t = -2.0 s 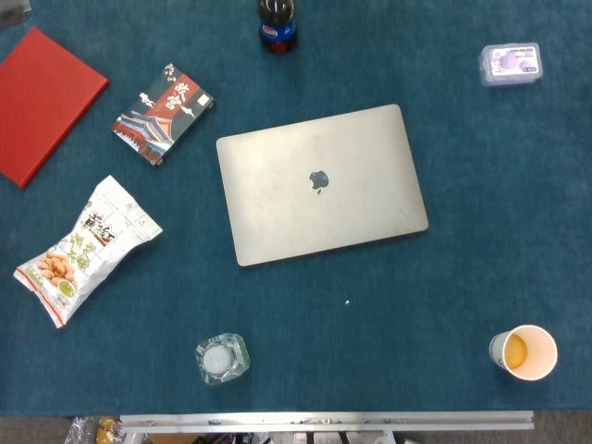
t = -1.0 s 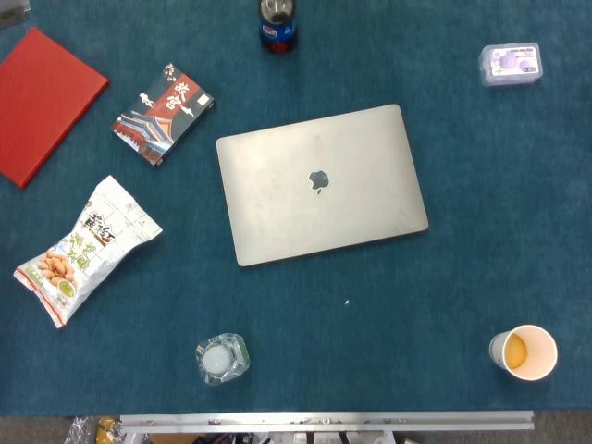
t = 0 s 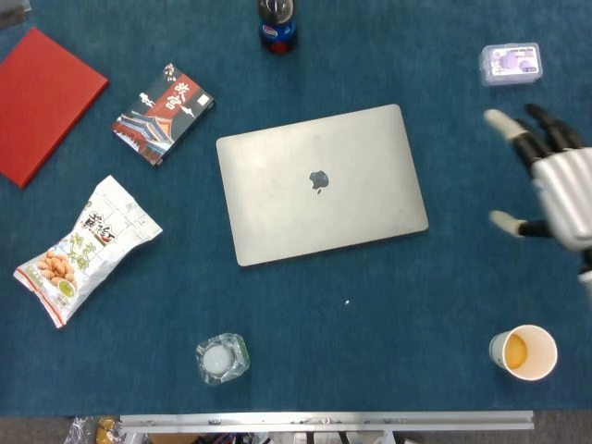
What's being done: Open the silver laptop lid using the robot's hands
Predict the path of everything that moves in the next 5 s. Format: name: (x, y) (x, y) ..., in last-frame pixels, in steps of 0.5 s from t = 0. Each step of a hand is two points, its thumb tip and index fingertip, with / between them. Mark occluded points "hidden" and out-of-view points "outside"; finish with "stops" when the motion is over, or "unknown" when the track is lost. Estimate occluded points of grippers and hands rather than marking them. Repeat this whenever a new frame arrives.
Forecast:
silver laptop: (322, 185) (322, 185) (322, 185) (322, 185) (322, 185) (322, 185) (322, 185) (320, 181) (314, 168) (309, 158) (308, 157)
right robot hand: (492, 216)/(487, 114) (410, 230)/(387, 140) (367, 250)/(329, 171) (343, 255)/(298, 183) (333, 253)/(287, 183) (331, 251)/(285, 182) (330, 249)/(286, 180) (329, 245)/(285, 175) (319, 227)/(277, 165) (307, 203)/(261, 146) (299, 182)/(252, 125)

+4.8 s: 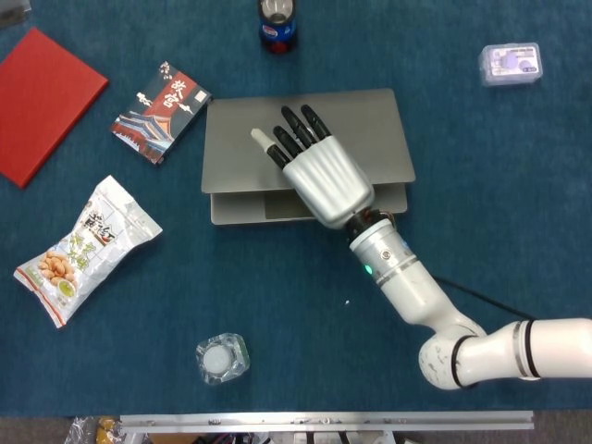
silver laptop: (308, 157) (307, 157) (307, 157) (306, 157) (303, 157) (302, 157) (302, 157) (302, 156) (302, 141) (301, 125) (300, 118)
left robot hand: outside (56, 262)/(82, 215) (105, 267)/(138, 221) (150, 263)/(189, 217) (177, 261)/(216, 217) (190, 259)/(228, 218) stops
right robot hand: (301, 187)/(253, 131) (296, 172)/(248, 113) (293, 167)/(244, 106) (289, 165)/(240, 104) (286, 164)/(235, 104) (286, 162)/(234, 102) (295, 140)/(241, 78) (319, 100)/(264, 33) (344, 63)/(294, 5) (368, 32)/(327, 0) (380, 20)/(348, 0)

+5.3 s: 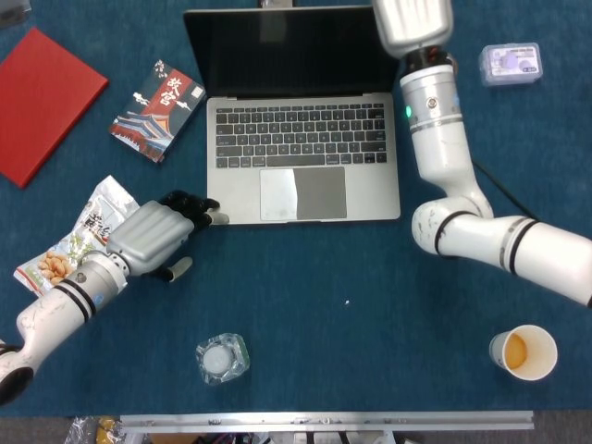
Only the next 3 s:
left robot hand: (190, 260)/(227, 219) (171, 238)/(205, 191) (89, 207)/(114, 151) (35, 202)/(50, 142) outside outside outside
right robot hand: (387, 13)/(361, 0) (359, 31)/(339, 0) (470, 56)/(463, 0) (535, 92)/(542, 0) outside outside outside

